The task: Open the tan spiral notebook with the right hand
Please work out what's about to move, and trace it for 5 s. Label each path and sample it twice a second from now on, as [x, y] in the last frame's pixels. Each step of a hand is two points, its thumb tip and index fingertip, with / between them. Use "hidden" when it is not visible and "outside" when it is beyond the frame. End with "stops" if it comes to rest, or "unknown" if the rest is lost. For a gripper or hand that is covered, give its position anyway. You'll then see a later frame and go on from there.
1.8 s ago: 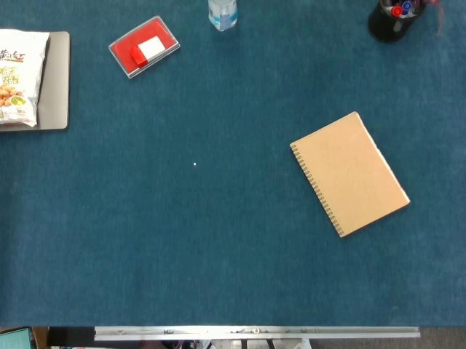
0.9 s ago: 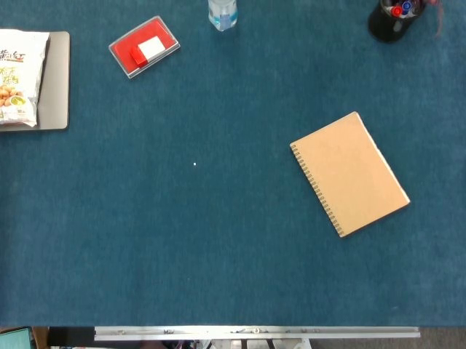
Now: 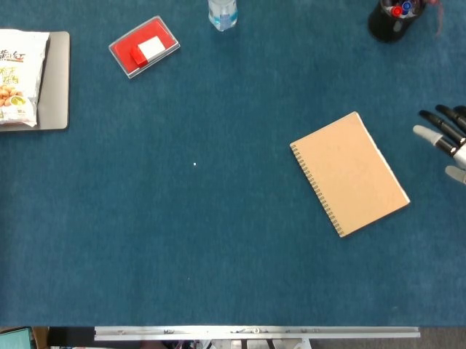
tan spiral notebook: [350, 174] [350, 174] [350, 174] [350, 174] [350, 174] [350, 174] [350, 174] [347, 174] [341, 173] [336, 172] [330, 171]
five-fingered robot hand: [446, 169]/[414, 129] [433, 174]/[399, 136] [419, 172]/[386, 139] [407, 173]/[374, 144] [398, 178]/[365, 153] [400, 179]/[367, 153] [400, 180]/[366, 154] [394, 182]/[361, 158] [389, 183]/[356, 158] [384, 185]/[351, 157] [376, 186]/[345, 156]

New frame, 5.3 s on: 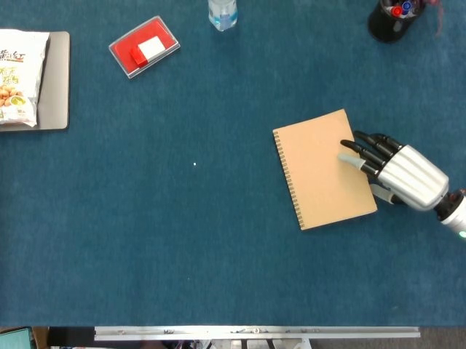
tan spiral notebook: [325, 169] [325, 169] [325, 169] [327, 170] [340, 173] [364, 179] [374, 185] [366, 189] [366, 189] [364, 190] [359, 190]
five-fingered robot hand: [368, 186]/[339, 156] [366, 184]/[348, 167] [366, 182]/[358, 172] [368, 181]/[360, 172] [381, 181]/[374, 174] [405, 189]/[397, 184] [402, 201]/[393, 196] [368, 208]/[358, 202] [346, 210]/[337, 204] [325, 208]/[317, 204] [314, 209]/[306, 205]

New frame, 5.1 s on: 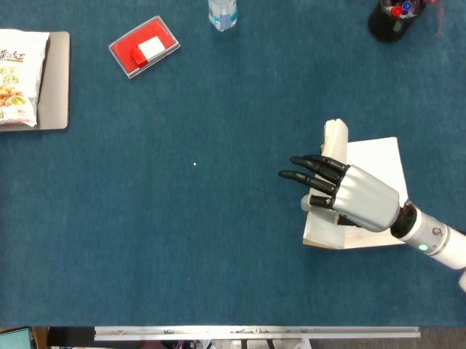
tan spiral notebook: [358, 190] [340, 190] [339, 190] [336, 190] [333, 191] stops
five-fingered robot hand: [312, 209]/[304, 205] [313, 211]/[283, 178] [309, 208]/[281, 167] [297, 208]/[269, 163] [280, 212]/[249, 167] [267, 217]/[234, 173] [262, 225]/[224, 183] [262, 226]/[223, 187] [263, 223]/[226, 185] [282, 211]/[245, 180] [315, 201]/[279, 172]

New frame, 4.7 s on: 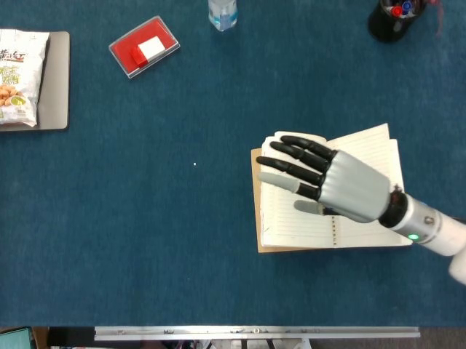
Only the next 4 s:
five-fingered robot hand: [295, 204]/[258, 176] [328, 199]/[292, 169] [331, 204]/[289, 171] [314, 208]/[272, 172] [305, 210]/[266, 175] [305, 208]/[269, 177] [316, 202]/[279, 167] [371, 178]/[333, 144] [462, 181]/[439, 122]

